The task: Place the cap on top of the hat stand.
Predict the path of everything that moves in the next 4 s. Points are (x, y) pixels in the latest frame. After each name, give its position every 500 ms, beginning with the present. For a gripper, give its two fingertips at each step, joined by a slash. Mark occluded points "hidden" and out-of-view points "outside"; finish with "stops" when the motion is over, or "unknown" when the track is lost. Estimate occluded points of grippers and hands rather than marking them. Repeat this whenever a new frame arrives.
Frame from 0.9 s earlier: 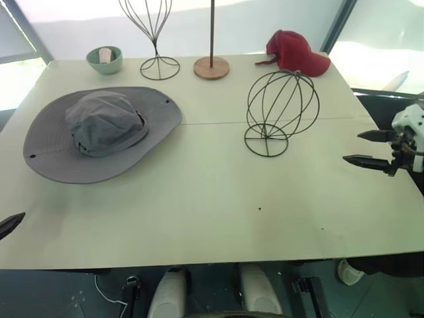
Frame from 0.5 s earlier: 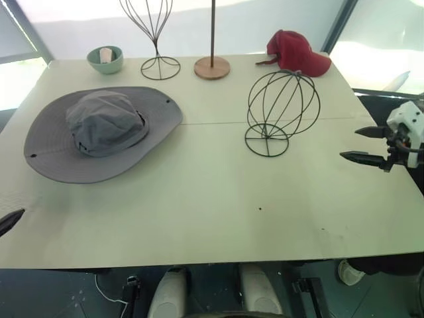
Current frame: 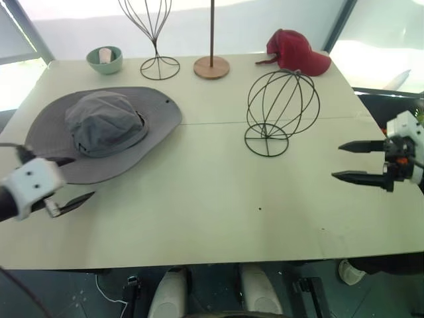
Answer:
gray wide-brimmed hat: (103, 133) (103, 133) (118, 115) (133, 96) (240, 13) (317, 85) (300, 115) (288, 122) (288, 124)
left gripper: (75, 160)/(95, 192) (115, 147)/(126, 176) (121, 126)/(129, 144) (127, 104)/(131, 112) (206, 15)/(210, 21) (284, 89)/(282, 95) (264, 134)/(261, 139) (257, 146)/(254, 154) (258, 139)/(252, 162)
right gripper: (338, 148)/(331, 174) (313, 151)/(308, 187) (316, 140)/(309, 176) (319, 129)/(310, 165) (334, 113)/(320, 149) (384, 129)/(362, 158) (408, 154)/(383, 171) (415, 152)/(392, 164) (412, 152)/(388, 163)

